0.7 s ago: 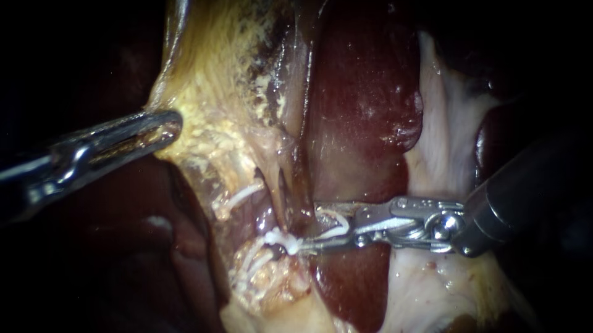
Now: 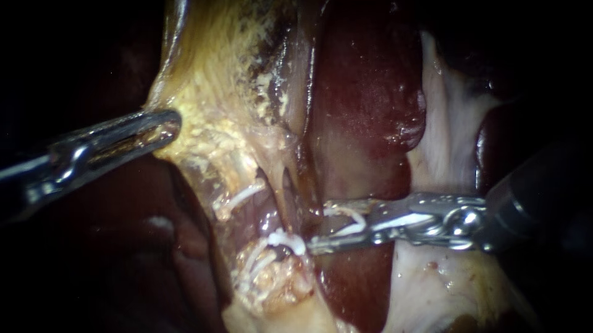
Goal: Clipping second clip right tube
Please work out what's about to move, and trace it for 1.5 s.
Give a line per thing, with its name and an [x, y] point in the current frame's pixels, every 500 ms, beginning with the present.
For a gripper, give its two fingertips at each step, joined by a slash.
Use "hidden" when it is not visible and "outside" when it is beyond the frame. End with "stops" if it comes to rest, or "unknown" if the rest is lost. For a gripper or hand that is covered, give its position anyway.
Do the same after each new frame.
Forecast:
white surgical clip: [338, 224] [382, 216] [310, 227] [309, 228]
right gripper: [312, 207]/[308, 248] [353, 195]/[348, 240] [288, 206]/[277, 253] [289, 208]/[277, 253]

